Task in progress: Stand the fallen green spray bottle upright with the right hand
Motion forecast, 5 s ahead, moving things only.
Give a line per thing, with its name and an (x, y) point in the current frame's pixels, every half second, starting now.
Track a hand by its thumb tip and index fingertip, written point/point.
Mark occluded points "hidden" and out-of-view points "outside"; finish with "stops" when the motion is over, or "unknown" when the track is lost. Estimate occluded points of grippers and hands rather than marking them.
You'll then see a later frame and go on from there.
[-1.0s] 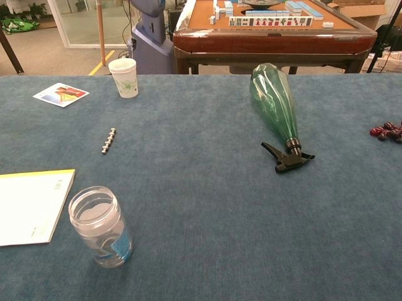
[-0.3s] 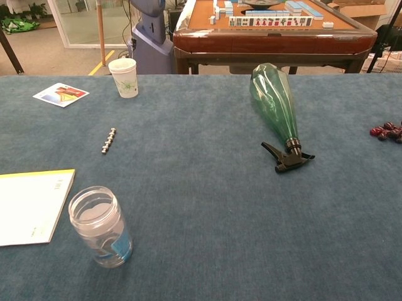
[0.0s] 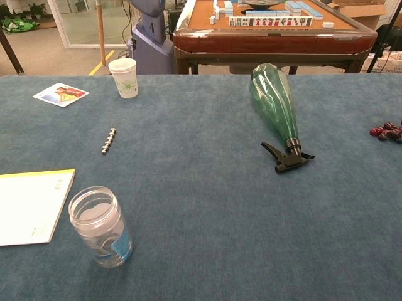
green spray bottle: (278, 114) (278, 114) (278, 114) (254, 114) (249, 114) (249, 113) (247, 113) (234, 105) (251, 79) (259, 85) (264, 92)
five-fingered robot hand: outside (372, 127)/(329, 105) (324, 137)/(288, 123) (261, 144)/(225, 123) (248, 135)/(204, 102) (244, 135)/(206, 108) (240, 139)/(214, 120) (222, 121)/(206, 102) (237, 73)/(239, 34) (261, 50)/(251, 38) (269, 66)/(255, 51)

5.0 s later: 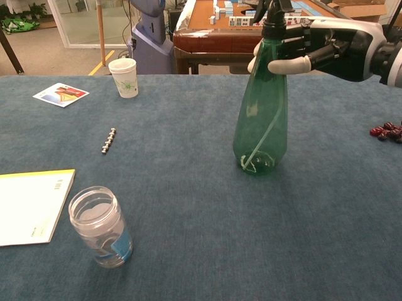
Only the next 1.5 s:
green spray bottle: (264, 92) (276, 91) (265, 91) (266, 91)
five-fingered robot hand: (269, 66)/(255, 51) (286, 82)/(263, 51) (311, 90)/(288, 48) (369, 94)/(340, 53)

